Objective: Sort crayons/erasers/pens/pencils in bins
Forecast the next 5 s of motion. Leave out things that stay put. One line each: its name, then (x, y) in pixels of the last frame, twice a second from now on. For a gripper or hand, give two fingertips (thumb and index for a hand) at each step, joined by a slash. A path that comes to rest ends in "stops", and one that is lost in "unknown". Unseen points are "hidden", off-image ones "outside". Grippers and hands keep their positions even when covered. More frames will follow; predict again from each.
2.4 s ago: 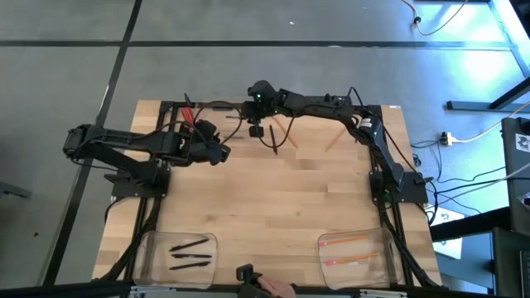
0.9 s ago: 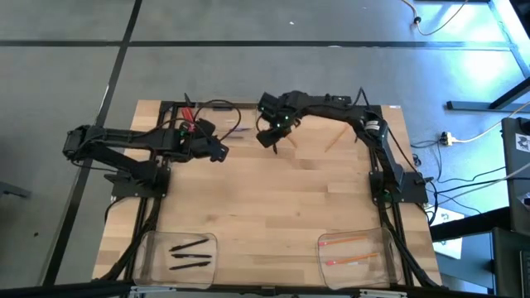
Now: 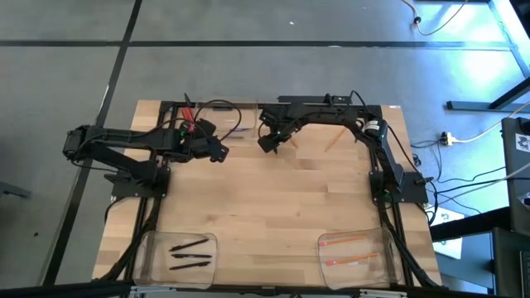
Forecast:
black pen: (273, 140) (274, 140) (274, 139) (270, 146) (253, 149) (225, 149) (216, 152) stops
robot's left gripper: (213, 134)/(217, 136) (213, 134)/(217, 136) (213, 134)/(217, 136) (213, 134)/(217, 136) (210, 133)/(214, 136) (193, 131)/(197, 134) (193, 142)/(195, 147) (199, 146)/(199, 151) (199, 148)/(199, 153) (206, 149)/(206, 154) (207, 153)/(207, 153)
robot's right gripper: (272, 145)/(277, 142) (272, 149)/(277, 146) (275, 148)/(278, 146) (277, 152)/(278, 151) (266, 161)/(267, 160) (231, 154)/(232, 153) (228, 161)/(228, 159) (227, 161)/(228, 159) (224, 159)/(224, 157) stops

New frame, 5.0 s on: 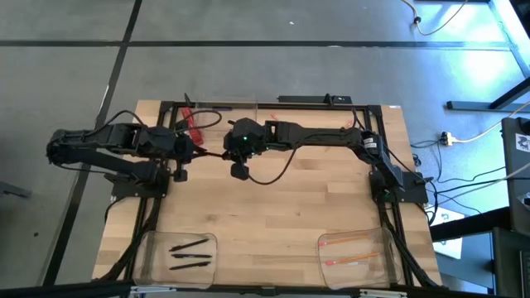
black pen: (213, 155) (213, 154) (209, 163) (193, 193) (183, 230) (188, 250) (188, 250) (189, 251) (182, 260) (178, 265) (178, 265)
robot's left gripper: (207, 153)/(207, 153) (206, 152)/(206, 153) (200, 154)/(200, 155) (184, 186)/(184, 187) (171, 217)/(171, 218) (182, 239)/(182, 240) (185, 243)/(185, 244) (184, 241)/(184, 245) (174, 251)/(174, 256) (193, 212)/(193, 216) (200, 165)/(202, 169)
robot's right gripper: (223, 159)/(223, 157) (222, 160)/(223, 155) (234, 161)/(235, 152) (240, 156)/(242, 147) (240, 156)/(242, 147) (241, 154)/(242, 145) (241, 149)/(243, 140) (241, 150)/(242, 140) (241, 150)/(242, 140) (254, 136)/(256, 127) (266, 120)/(272, 113)

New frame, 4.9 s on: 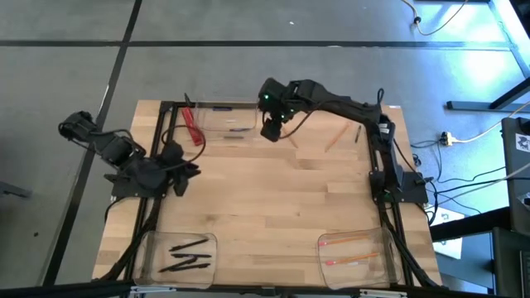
orange pencil: (285, 132) (285, 132) (285, 132) (285, 132) (285, 132) (286, 132) (289, 129) (289, 128) (290, 135) (291, 142) (290, 144)
robot's left gripper: (199, 168)/(201, 172) (202, 158)/(204, 162) (204, 154)/(206, 158) stops
robot's right gripper: (268, 126)/(273, 118) (272, 110)/(278, 106) (271, 113)/(277, 109) (271, 118)/(277, 113) (273, 116)/(278, 112) (273, 121)/(278, 117) (277, 120)/(277, 120) (277, 123)/(278, 123) (279, 124)/(279, 124) (276, 131)/(276, 131) (270, 135)/(271, 132)

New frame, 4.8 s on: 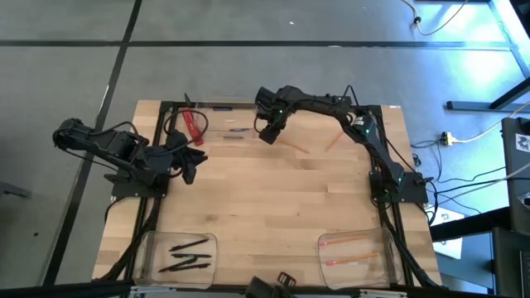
orange pencil: (290, 144) (290, 144) (290, 144) (290, 144) (290, 144) (290, 141) (288, 128) stops
blue crayon: (222, 108) (222, 108) (222, 108) (222, 108) (222, 108) (222, 110) (218, 117) stops
human hand: outside outside outside outside (293, 296)/(290, 291) (294, 296)/(293, 289) (295, 295)/(293, 287) (297, 292)/(292, 281) (300, 289)/(287, 278) (295, 286)/(280, 276) (294, 286)/(278, 273)

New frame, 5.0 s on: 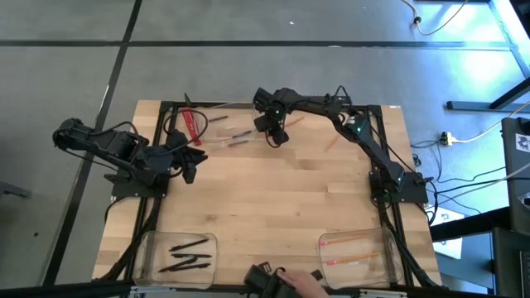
human hand: (294, 286)/(278, 273) (296, 286)/(281, 271) (296, 286)/(282, 272) (297, 286)/(284, 273) (296, 286)/(280, 271) (297, 292)/(286, 281) (305, 290)/(296, 278) (303, 289)/(291, 276) (299, 289)/(286, 274) (290, 291)/(279, 275) (290, 291)/(280, 275)
robot's right gripper: (269, 136)/(267, 131) (270, 135)/(269, 130) (271, 135)/(269, 131) (271, 135)/(270, 132) (268, 131)/(267, 127) (257, 129)/(256, 125) (271, 130)/(270, 127) (272, 129)/(271, 125) (276, 136)/(274, 129) (270, 136)/(267, 130) (268, 136)/(266, 129)

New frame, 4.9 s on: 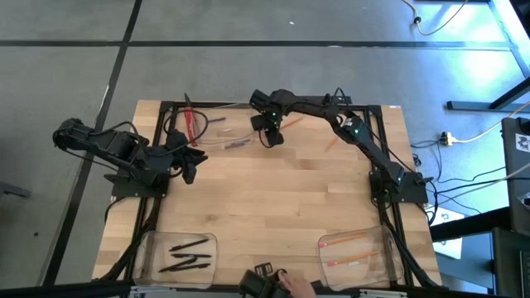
human hand: (289, 291)/(279, 274) (291, 291)/(282, 278) (293, 295)/(288, 284) outside outside outside outside (298, 296)/(293, 286) (300, 294)/(293, 283) (301, 293)/(293, 280) (304, 294)/(295, 284)
robot's right gripper: (268, 136)/(266, 129) (271, 135)/(270, 128) (271, 131)/(272, 124) (270, 139)/(270, 133) (278, 156)/(278, 150) (280, 154)/(280, 147) (271, 140)/(271, 132) (269, 141)/(269, 134) (268, 134)/(268, 127) (270, 136)/(270, 128) (270, 138)/(269, 131)

